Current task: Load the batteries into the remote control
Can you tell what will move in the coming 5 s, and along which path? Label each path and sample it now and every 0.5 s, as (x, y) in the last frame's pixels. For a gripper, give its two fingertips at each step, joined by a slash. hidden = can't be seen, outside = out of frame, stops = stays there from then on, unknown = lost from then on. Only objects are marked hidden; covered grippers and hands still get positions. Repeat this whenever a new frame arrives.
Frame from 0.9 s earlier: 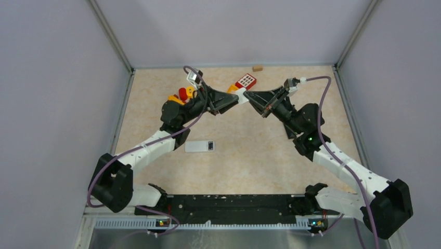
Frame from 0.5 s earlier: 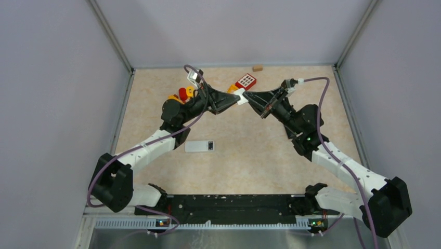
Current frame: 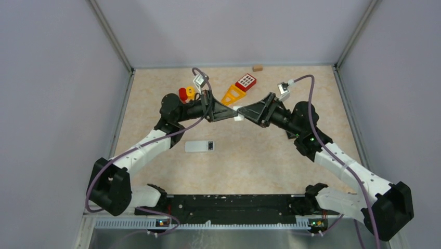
white battery cover: (238, 113) (236, 122) (235, 123) (224, 138) (215, 145) (210, 144) stops
robot's left gripper: (237, 112)/(237, 112) (234, 121)/(234, 121) (231, 122)/(231, 121) (193, 133)/(205, 125) (177, 147)/(189, 138) (179, 150)/(190, 142) (180, 152)/(190, 145) (180, 153)/(190, 146) stops
robot's right gripper: (238, 109)/(242, 113) (238, 121)/(238, 121) (238, 123)/(238, 123) (224, 137)/(224, 137) (214, 145)/(214, 145) (206, 140)/(207, 140) (208, 142)/(208, 142) stops

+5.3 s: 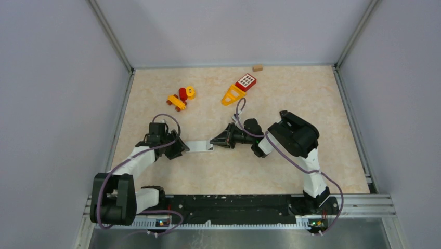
robot's left gripper: (182, 153)/(188, 149) (183, 153)/(189, 149) (183, 153)/(189, 149) (183, 153)/(189, 149) (182, 153)/(190, 147) (182, 152)/(190, 147) (182, 150)/(190, 145) (185, 148)/(189, 145) (186, 148)/(189, 145) (182, 143)/(189, 138) (158, 123)/(175, 114)
robot's right gripper: (211, 142)/(211, 142) (210, 143)/(210, 143) (210, 143)/(210, 144) (210, 142)/(213, 145) (211, 142)/(215, 144) (213, 142)/(216, 143) (214, 142)/(218, 144) (213, 144)/(215, 144) (212, 144)/(213, 144) (211, 139)/(217, 141) (238, 116)/(256, 116)

